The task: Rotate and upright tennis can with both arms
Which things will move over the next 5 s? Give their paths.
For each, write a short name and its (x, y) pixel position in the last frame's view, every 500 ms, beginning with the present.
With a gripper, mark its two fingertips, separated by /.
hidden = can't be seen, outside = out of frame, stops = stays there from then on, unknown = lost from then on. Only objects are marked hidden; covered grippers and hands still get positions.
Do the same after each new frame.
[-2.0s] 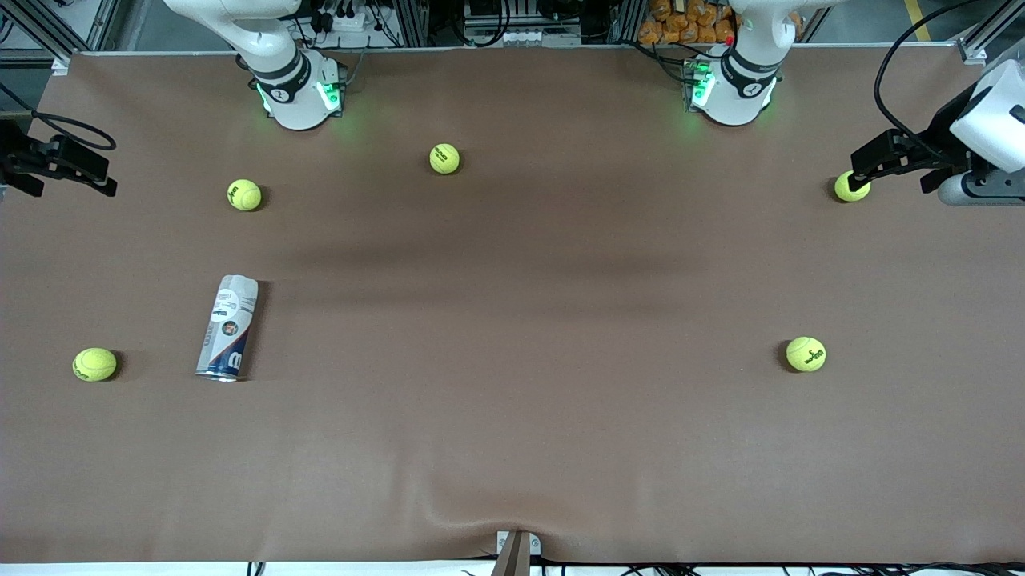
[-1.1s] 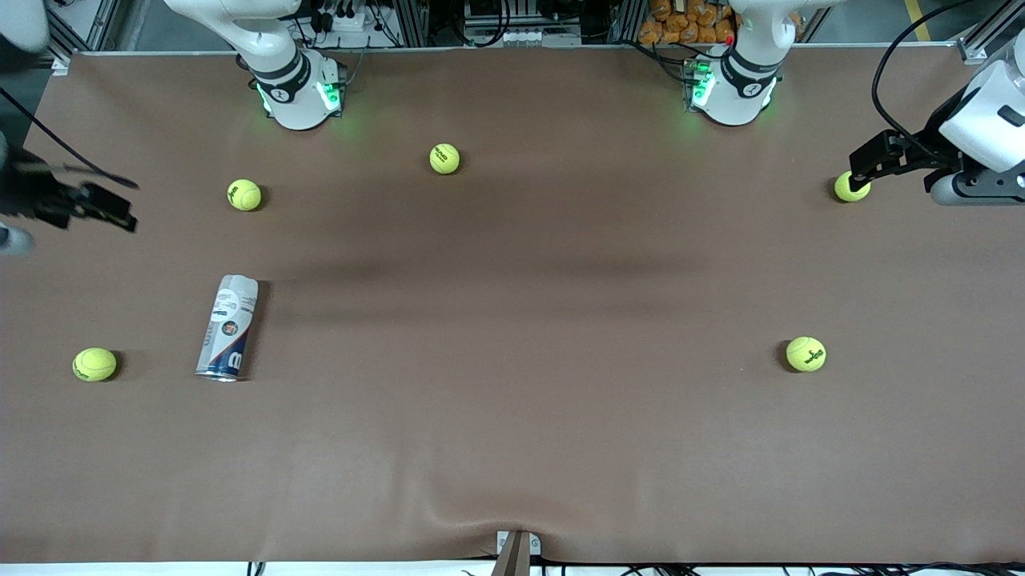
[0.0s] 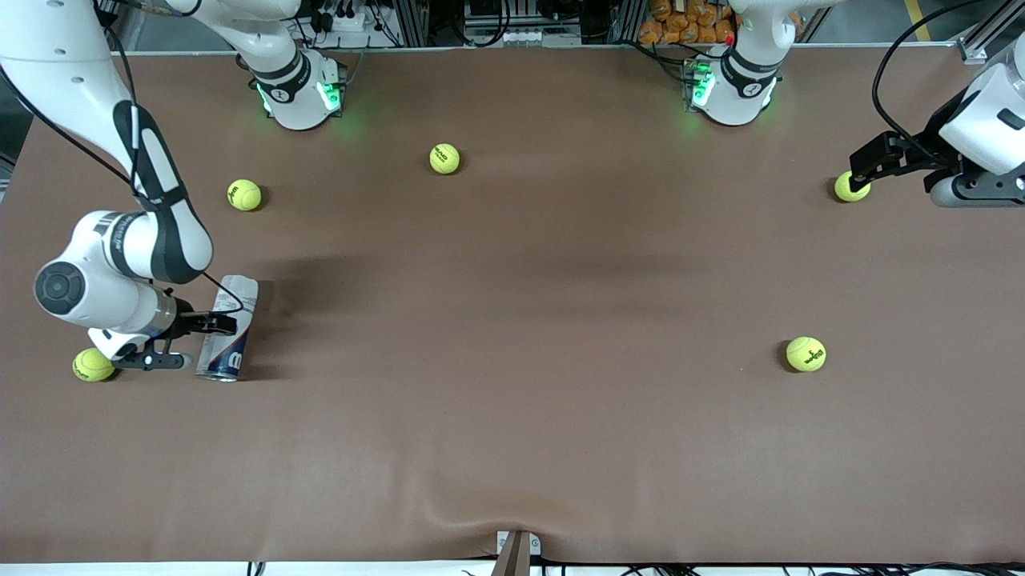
white and blue tennis can: (227, 328) (227, 328) (226, 328) (226, 329) (208, 339) (205, 352) (295, 346) (396, 337) (495, 330) stops
robot's left gripper: (854, 186)/(923, 186) (854, 186)/(923, 186) (854, 186)/(923, 186) (854, 186)/(923, 186) (854, 186)/(923, 186) (854, 187)/(923, 186) (853, 188)/(921, 188) (854, 188)/(922, 188) (854, 189)/(922, 188) (854, 192)/(922, 192) (796, 259)/(852, 263)
robot's right gripper: (189, 329)/(231, 330) (202, 328)/(242, 328) (210, 326)/(249, 326) (217, 326)/(247, 327) (199, 339)/(233, 336) (188, 357)/(225, 343) (290, 368)/(321, 341) (394, 360)/(413, 325) (486, 336)/(488, 301) (505, 330)/(503, 292) (504, 345)/(508, 306)

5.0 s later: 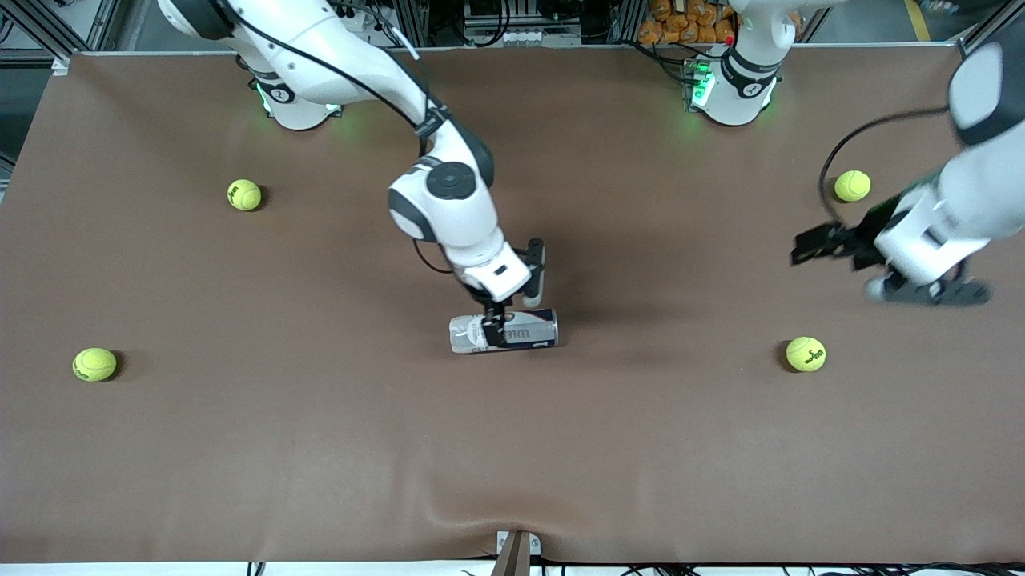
white and blue tennis can: (503, 331) (503, 331) (503, 331) (503, 331) (503, 331) (503, 331) (503, 331) (503, 331) (501, 332) (496, 340) (490, 351)
robot's left gripper: (792, 262)/(847, 266) (681, 318)/(717, 317) (581, 340)/(605, 326) (564, 336)/(578, 321) (561, 333)/(572, 324) (555, 333)/(563, 325) (548, 333)/(553, 327) (540, 329)/(542, 325) (538, 329)/(538, 329) (534, 337)/(534, 337) (535, 353)/(535, 352)
robot's right gripper: (501, 346)/(506, 308) (340, 389)/(382, 355) (183, 360)/(243, 342) (114, 287)/(179, 278) (52, 220)/(118, 221) (43, 194)/(106, 199) (50, 186)/(112, 193) (47, 191)/(110, 198) (44, 188)/(108, 195) (48, 189)/(112, 196) (54, 191)/(118, 197)

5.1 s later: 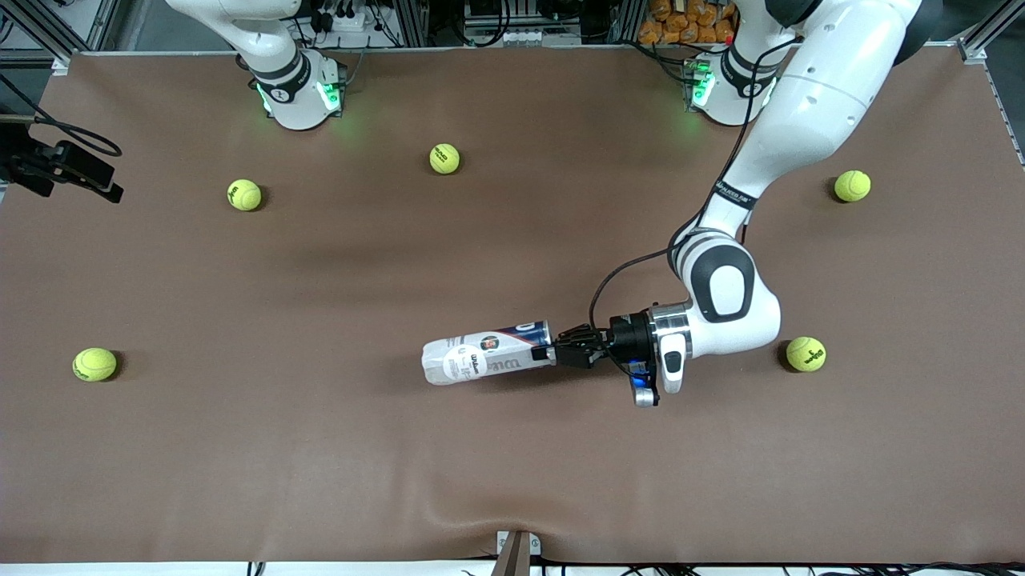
white and blue tennis can: (489, 354) (478, 339) (471, 320) (467, 299) (481, 281) (495, 274) stops
robot's left gripper: (532, 354)/(533, 353) (512, 343)/(513, 342) (504, 327)/(505, 325) (473, 296)/(475, 294) (482, 278)/(484, 276) (485, 263)/(487, 261) (486, 266)/(488, 265) (475, 270)/(493, 263) (475, 280)/(524, 258) (613, 269)/(664, 239) (796, 241)/(857, 215)

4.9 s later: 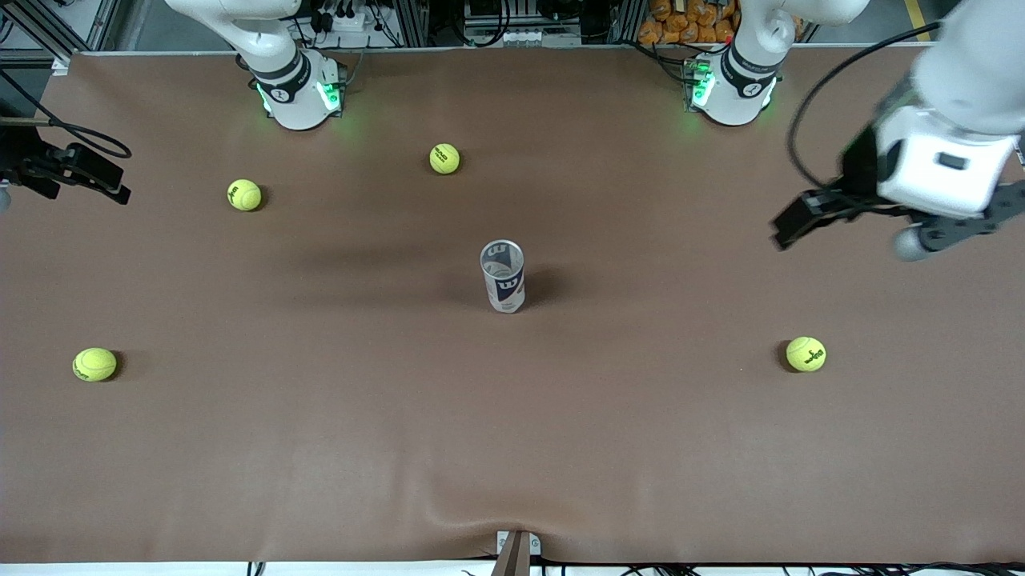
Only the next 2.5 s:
robot's left gripper: (780, 244)/(840, 218) (873, 232)/(941, 214) (916, 229)/(989, 222) (914, 217)/(986, 214) (908, 218)/(978, 217) (913, 205)/(983, 204)

